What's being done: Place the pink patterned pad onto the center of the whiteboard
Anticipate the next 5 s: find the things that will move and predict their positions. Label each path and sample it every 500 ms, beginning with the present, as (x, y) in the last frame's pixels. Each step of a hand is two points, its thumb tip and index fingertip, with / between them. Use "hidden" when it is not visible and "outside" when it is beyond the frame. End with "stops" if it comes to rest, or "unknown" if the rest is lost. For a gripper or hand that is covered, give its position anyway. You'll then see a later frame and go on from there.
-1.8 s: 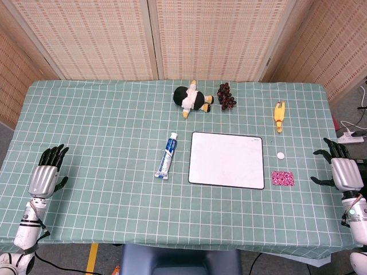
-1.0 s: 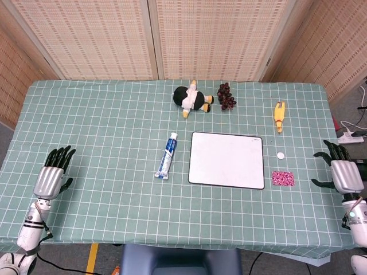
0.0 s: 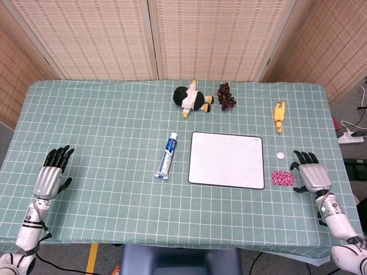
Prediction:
pink patterned pad: (283, 178) (283, 178) (283, 178) (282, 178) (282, 178) (267, 169) (246, 158) (235, 156) (231, 157) stops
right robot hand: (294, 188)/(291, 170) (290, 187)/(288, 170) (288, 187)/(287, 170) (288, 187)/(287, 170) (287, 186)/(287, 171) (272, 177)/(272, 162) (252, 166)/(251, 151) (240, 164)/(239, 149) (245, 163)/(243, 143) (265, 163)/(264, 143) (284, 164)/(286, 147)

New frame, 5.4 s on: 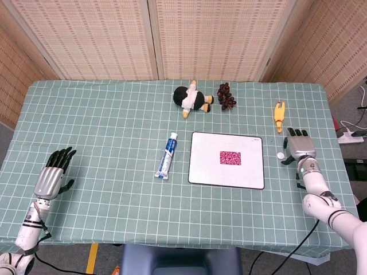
small white round magnet: (280, 155) (280, 155) (280, 155) (280, 155) (280, 155) (279, 155) (260, 156) (237, 157) (234, 158) stops
right robot hand: (282, 162)/(284, 148) (280, 159)/(283, 148) (279, 161)/(281, 151) (278, 161)/(280, 151) (279, 160)/(280, 151) (278, 160)/(279, 151) (259, 161)/(259, 152) (237, 163)/(236, 153) (235, 163)/(233, 153) (237, 165)/(233, 148) (264, 162)/(262, 141)

